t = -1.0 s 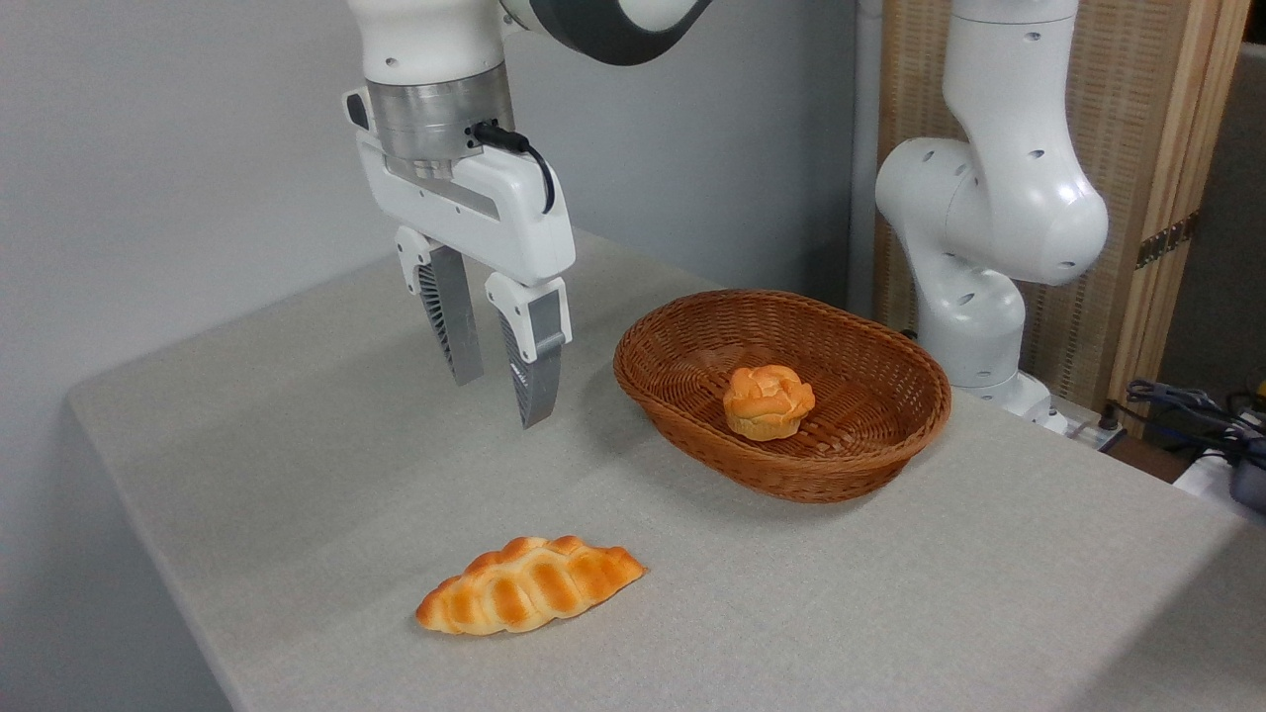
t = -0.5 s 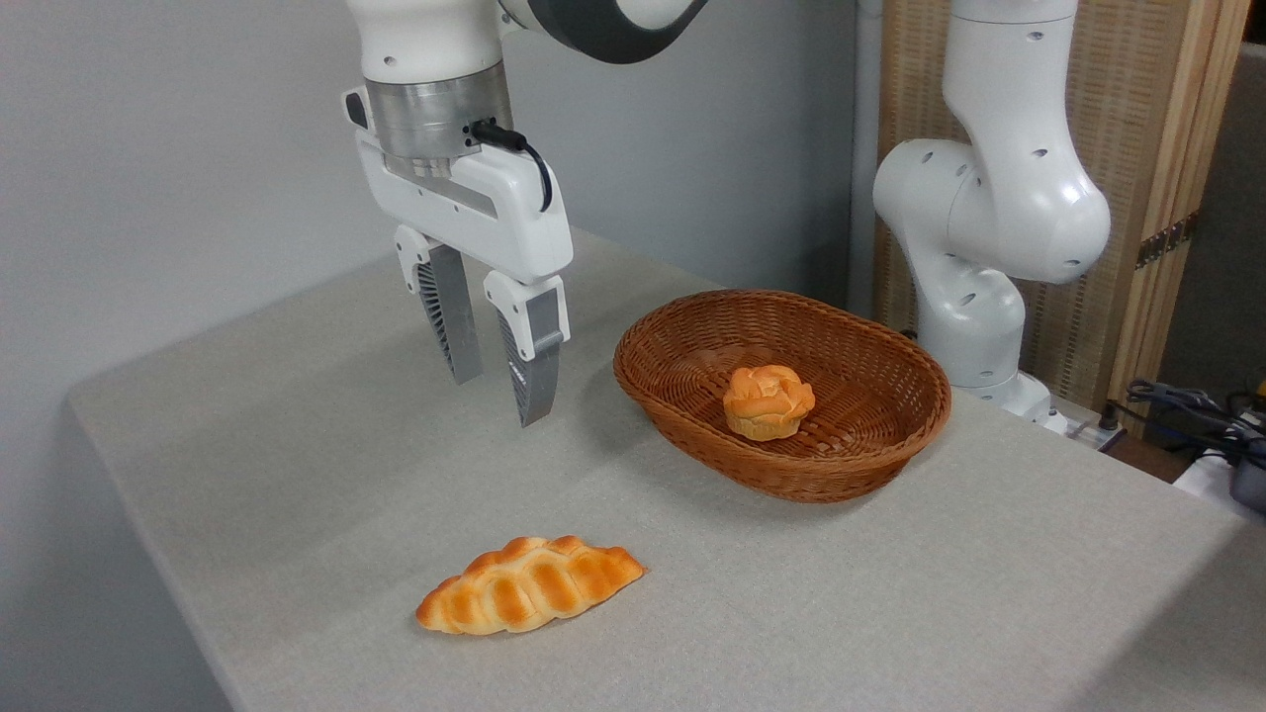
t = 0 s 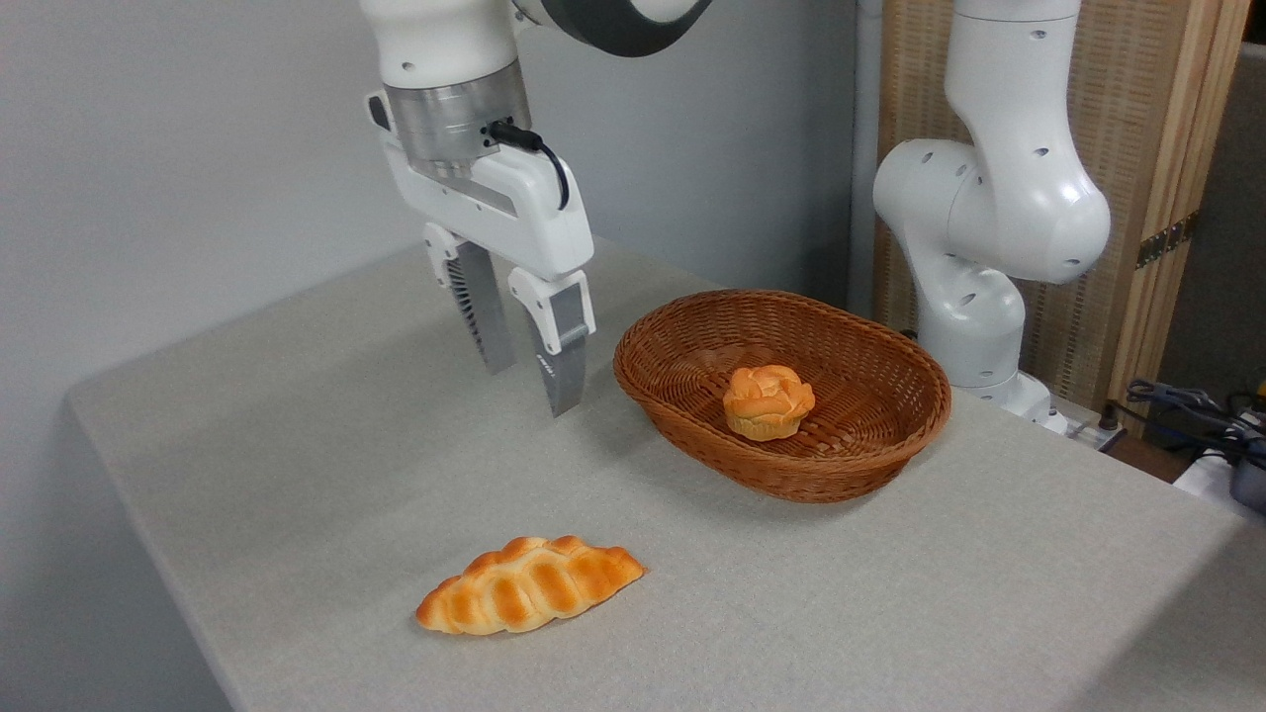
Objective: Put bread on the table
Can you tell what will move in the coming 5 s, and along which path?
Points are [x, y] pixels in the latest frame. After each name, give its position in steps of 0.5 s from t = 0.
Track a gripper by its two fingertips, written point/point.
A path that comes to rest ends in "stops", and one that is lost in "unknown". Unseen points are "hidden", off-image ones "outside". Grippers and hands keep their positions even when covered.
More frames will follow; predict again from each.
round orange bread bun: [767, 401] [767, 401] [767, 401] [767, 401] [767, 401] [770, 403] [759, 395] [712, 379] [607, 404] [527, 489] [503, 503]
robot gripper: [562, 413]/[498, 372] [672, 394]/[623, 356] [762, 403]/[720, 362] [777, 415]/[748, 372] [766, 431]/[746, 385] [759, 431]/[747, 393] [747, 413]/[739, 384] [700, 390]/[698, 360] [594, 411]/[601, 381] [507, 478]/[510, 441] [459, 427]/[430, 374]

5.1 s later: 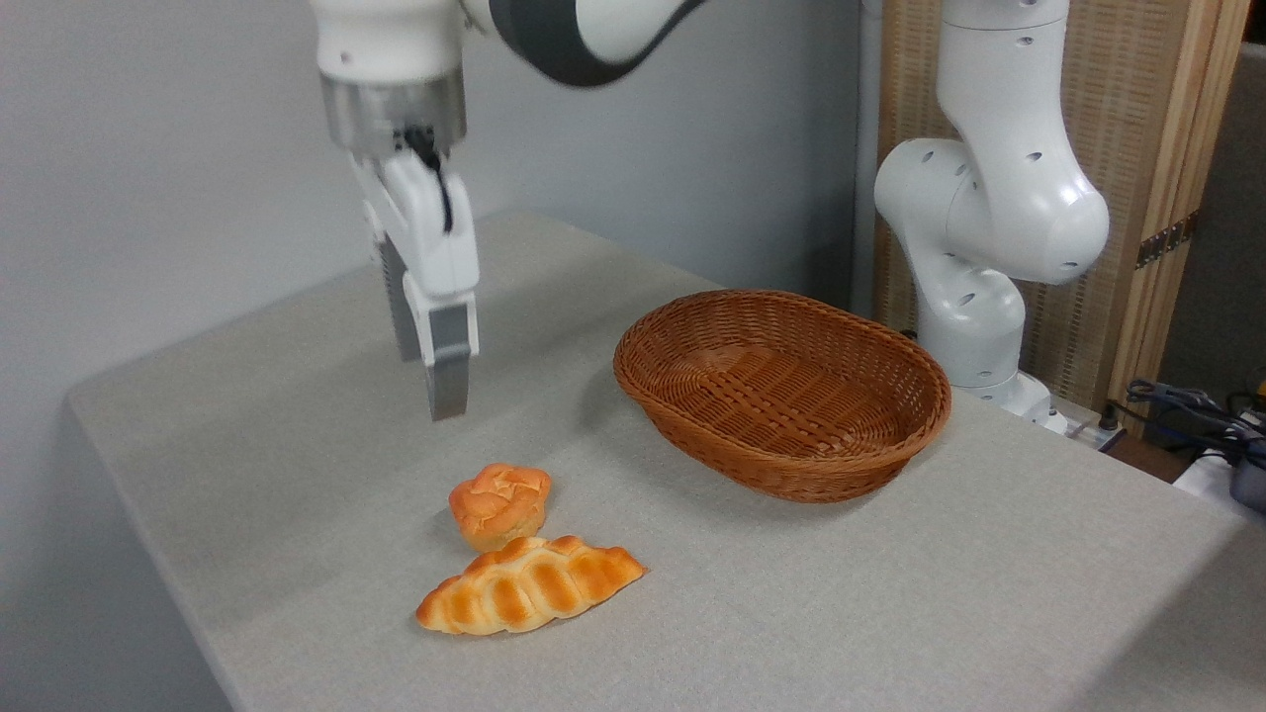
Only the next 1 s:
robot gripper: [449, 417]/[413, 360] [506, 453]/[431, 403] [504, 451]/[431, 403]

